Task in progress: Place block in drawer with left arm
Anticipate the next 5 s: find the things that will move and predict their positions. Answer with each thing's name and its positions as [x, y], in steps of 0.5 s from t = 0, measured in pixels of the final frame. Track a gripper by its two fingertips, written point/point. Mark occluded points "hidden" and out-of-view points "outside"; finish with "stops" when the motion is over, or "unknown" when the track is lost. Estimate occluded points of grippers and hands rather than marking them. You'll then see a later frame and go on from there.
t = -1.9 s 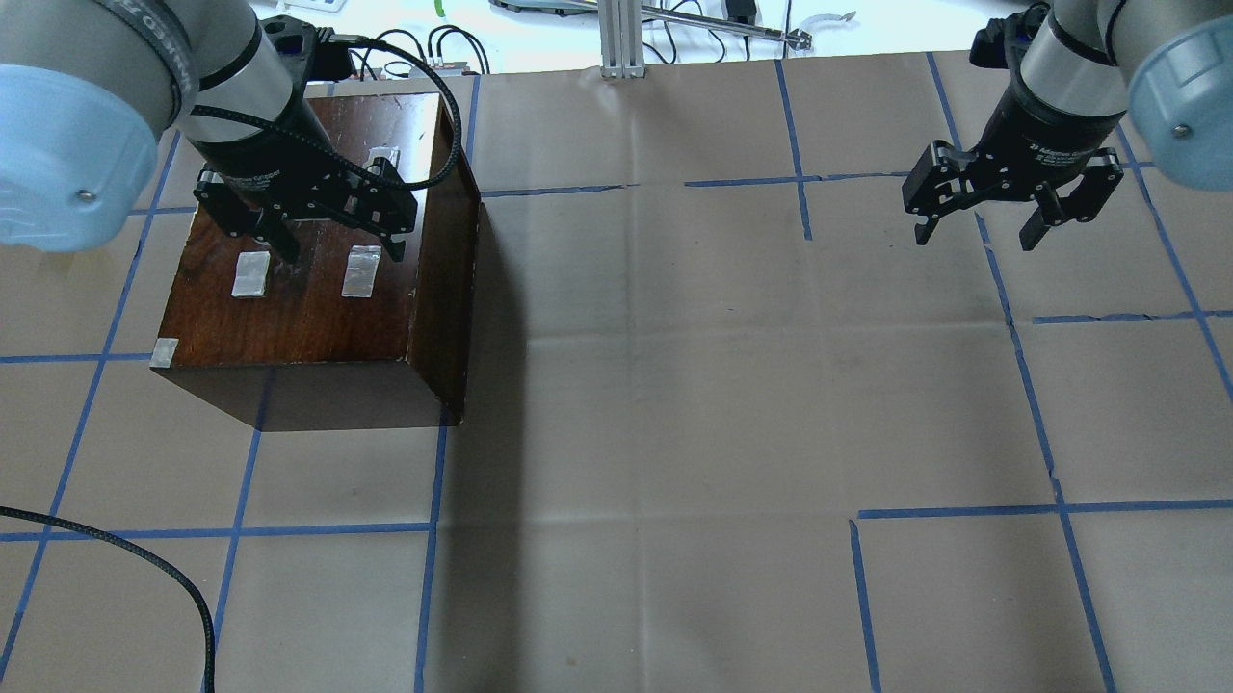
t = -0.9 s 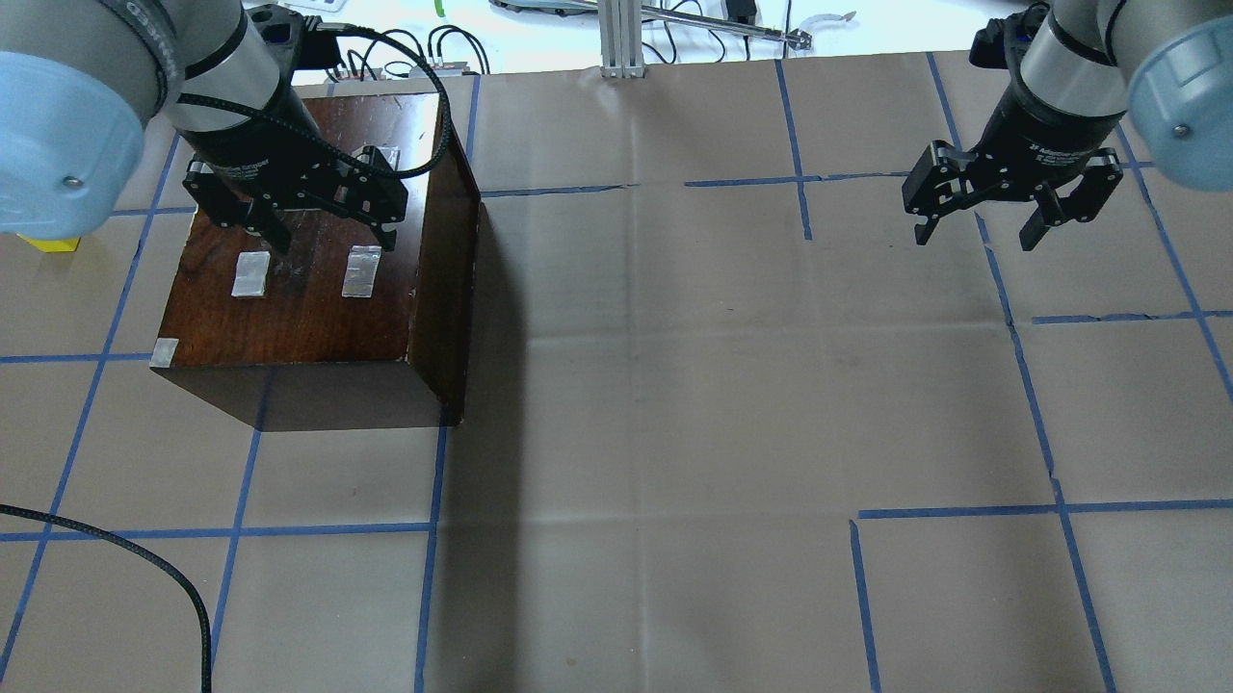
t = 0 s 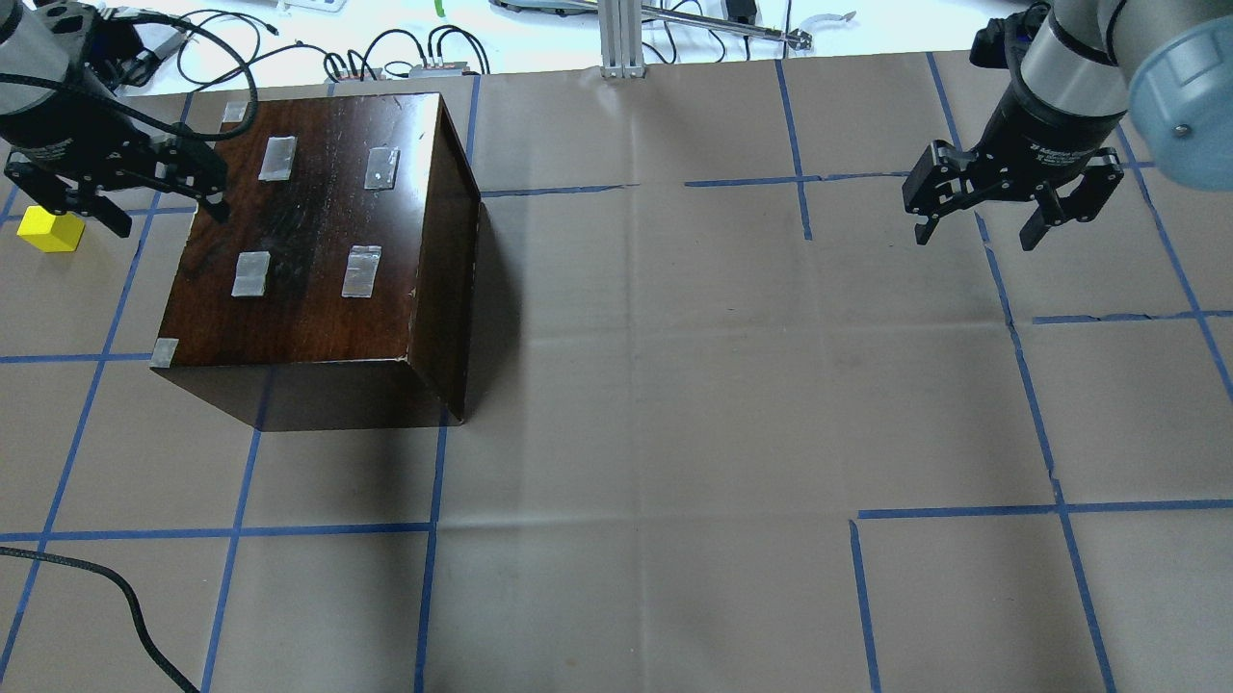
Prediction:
robot's left gripper: [135, 230]/[225, 216] [54, 209]/[136, 193] [50, 212]/[119, 195] [66, 234]/[122, 209] [110, 252]/[160, 228] [142, 261]/[190, 238] [157, 260]/[204, 239] [161, 262]/[208, 241] [168, 267]/[214, 246] [156, 264]/[202, 244] [126, 270]/[173, 251]

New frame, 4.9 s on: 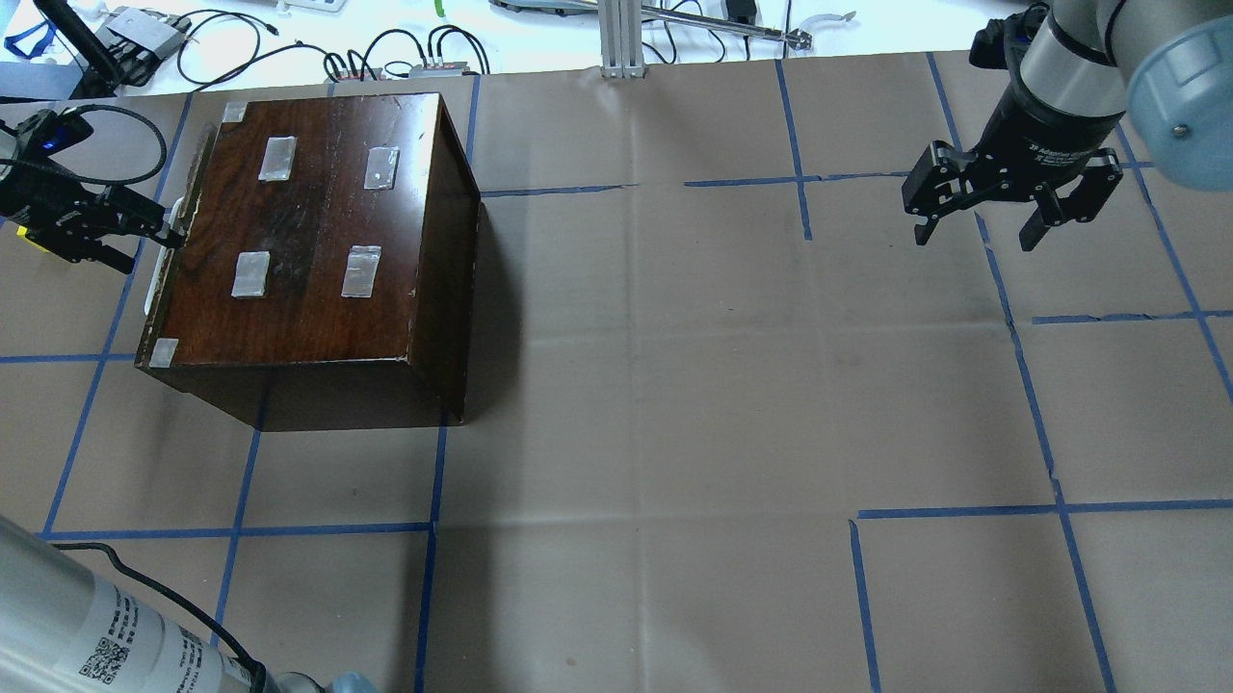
light wooden drawer: [241, 258] [212, 260] [194, 260] [173, 262] [168, 262] [163, 263] stops
robot's left gripper: [137, 267]/[184, 248] [99, 277]/[146, 259] [72, 283]/[120, 266] [45, 289]/[95, 276] [12, 286]/[66, 273] outside/[31, 249] outside outside outside outside/[30, 202] [28, 223]/[76, 219]

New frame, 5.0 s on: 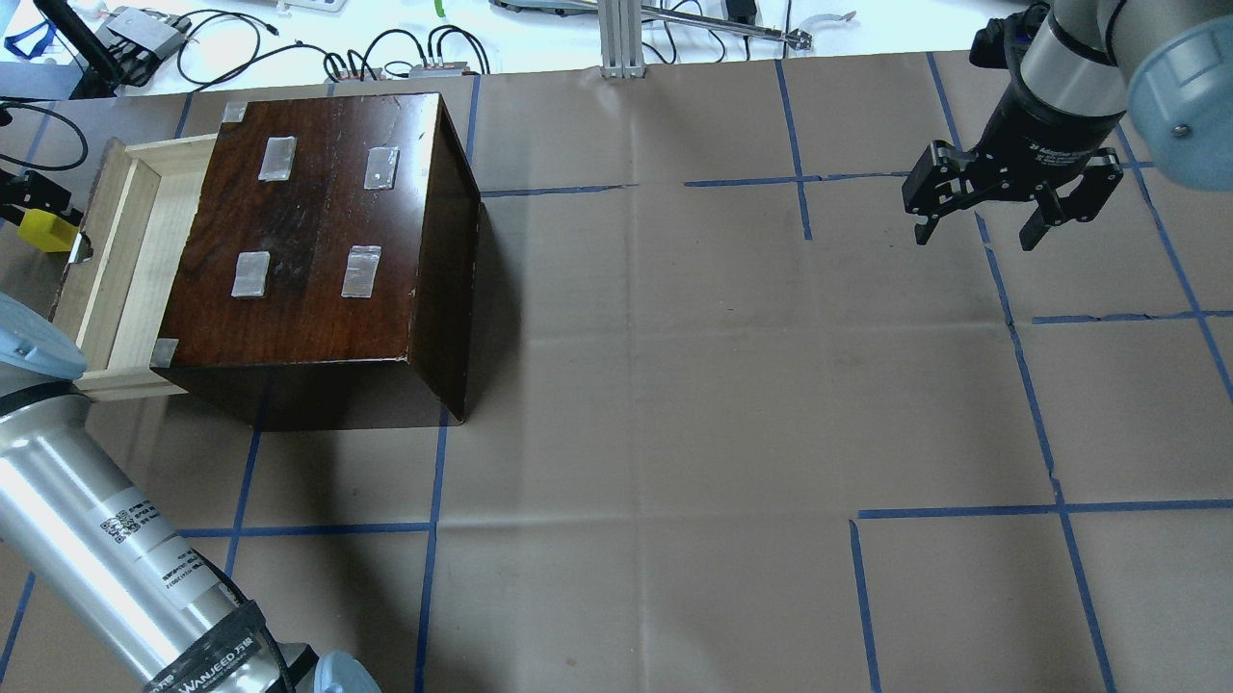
yellow block: [50, 229] [48, 227] [8, 210] hidden hidden [0, 218] [63, 244] [113, 262] [134, 273] [135, 279] [148, 295]
robot's left gripper: [30, 224]/[77, 220] [46, 226]/[76, 224] outside/[28, 205] outside outside outside [61, 247]/[105, 237] [121, 266]/[165, 258] [132, 272]/[175, 266] [129, 274]/[172, 269] [94, 262]/[170, 254]

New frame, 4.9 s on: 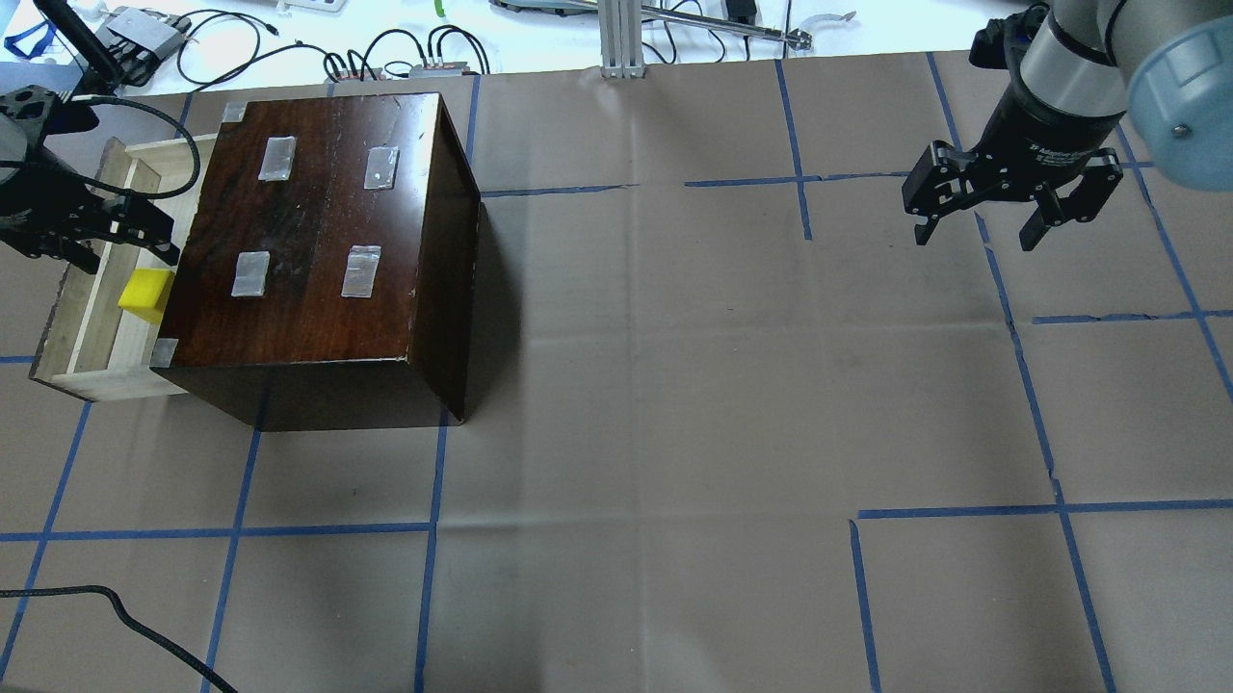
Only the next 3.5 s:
robot's left gripper: [107, 268]/[174, 260] [61, 251]/[144, 244] [72, 248]/[164, 229] [176, 244]/[271, 218] [277, 259]/[373, 235] [295, 268]/[391, 255] [297, 272]/[392, 265] [297, 272]/[391, 266]

